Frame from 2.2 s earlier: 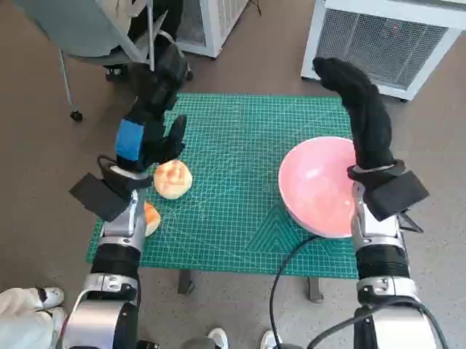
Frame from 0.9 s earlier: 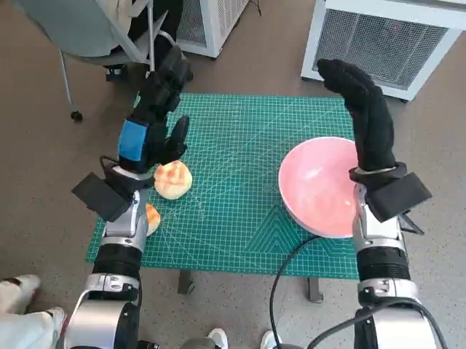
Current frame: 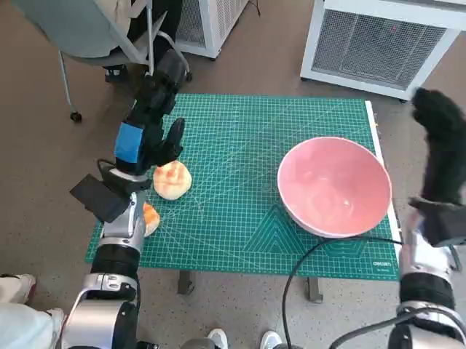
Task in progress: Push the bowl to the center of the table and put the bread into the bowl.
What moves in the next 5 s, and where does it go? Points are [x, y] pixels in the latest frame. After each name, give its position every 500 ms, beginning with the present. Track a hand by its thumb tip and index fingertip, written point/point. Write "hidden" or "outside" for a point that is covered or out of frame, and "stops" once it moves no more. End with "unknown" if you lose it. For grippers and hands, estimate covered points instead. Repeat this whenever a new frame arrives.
pink bowl: [334, 187] [334, 187] [334, 187] [330, 186] [316, 181] [297, 175] [280, 169] [272, 167] stops
left robot hand: [181, 119]/[173, 51] [177, 120]/[168, 51] [174, 121]/[165, 52] [171, 121]/[162, 52] [166, 120]/[156, 51] [161, 121]/[149, 52] [156, 122]/[143, 54] [152, 125]/[138, 57] [149, 128]/[135, 61] [145, 131]/[131, 64] [116, 147]/[117, 77]
right robot hand: [463, 120]/[421, 91] [458, 148]/[419, 125] [444, 169]/[409, 152] [424, 168]/[390, 154] [410, 150]/[379, 137] [396, 131]/[365, 120] [378, 116]/[348, 109] [366, 111]/[337, 107] [371, 102]/[340, 96] [385, 81]/[349, 68] [354, 100]/[303, 70]

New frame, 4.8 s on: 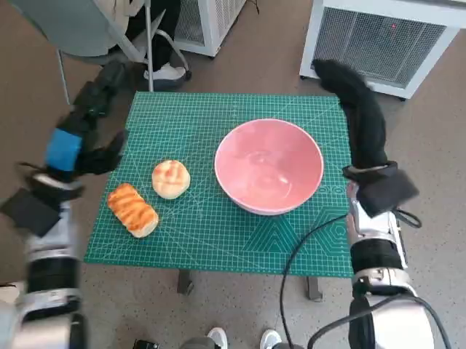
oblong striped bread: [135, 210] [135, 210] [135, 210] [135, 210] [135, 210] [135, 210] [135, 210] [136, 208] [135, 208] [140, 195] [178, 162]
left robot hand: [124, 132]/[119, 63] [104, 169]/[115, 97] [108, 214]/[147, 151] [111, 220]/[154, 164] [113, 226]/[160, 178] [118, 230]/[163, 185] [125, 234]/[167, 200] [128, 230]/[169, 201] [129, 228]/[164, 206] [134, 216]/[172, 193] [167, 183]/[214, 160]
right robot hand: [368, 93]/[315, 63] [331, 111]/[287, 81] [329, 110]/[285, 81] [330, 110]/[286, 81] [331, 110]/[287, 81] [333, 109]/[290, 80] [336, 109]/[293, 80] [338, 110]/[295, 81] [339, 110]/[296, 82] [341, 110]/[299, 82] [346, 111]/[303, 82]

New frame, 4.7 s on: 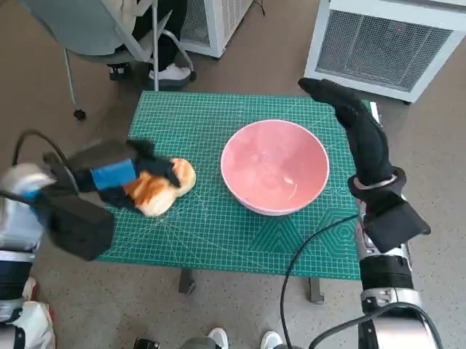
oblong striped bread: [143, 186] [201, 147] [246, 137] [271, 142] [270, 159] [270, 173] stops
left robot hand: [137, 209]/[178, 183] [187, 166]/[238, 144] [236, 159]/[281, 137] [263, 163]/[302, 142] [260, 168]/[301, 144] [253, 161]/[302, 123] [228, 152]/[281, 99] [172, 158]/[215, 101] [154, 169]/[185, 114] [165, 178]/[193, 131] [177, 187]/[204, 148]
right robot hand: [343, 110]/[300, 81] [348, 112]/[304, 83] [352, 112]/[309, 83] [358, 113]/[316, 84] [365, 113]/[325, 84] [367, 111]/[327, 82] [365, 112]/[325, 83] stops

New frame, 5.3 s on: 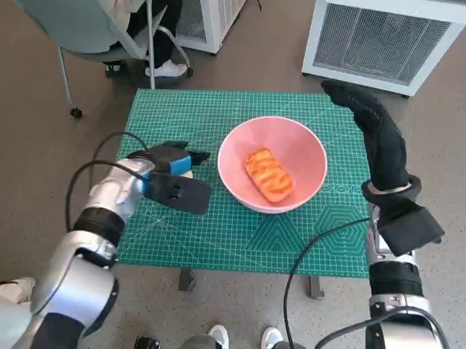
round bread bun: [173, 179] [173, 179] [173, 174] [177, 156] [182, 137] [196, 121] [244, 122] [266, 142] [264, 152] [272, 157] [289, 165]
left robot hand: [182, 191]/[210, 155] [183, 192]/[208, 160] [181, 190]/[202, 163] [183, 173]/[205, 149] [186, 157]/[209, 135] [200, 143]/[223, 123] [253, 144]/[271, 127] [273, 165]/[295, 147] [268, 169]/[299, 131] [276, 150]/[300, 96] [261, 131]/[276, 63]
right robot hand: [363, 114]/[323, 84] [363, 114]/[323, 84] [363, 114]/[323, 84] [363, 114]/[322, 85] [362, 114]/[321, 85] [361, 114]/[320, 85] [361, 115]/[321, 86] [366, 116]/[326, 86] [372, 116]/[333, 85] [372, 111]/[332, 80] [374, 101]/[333, 68]

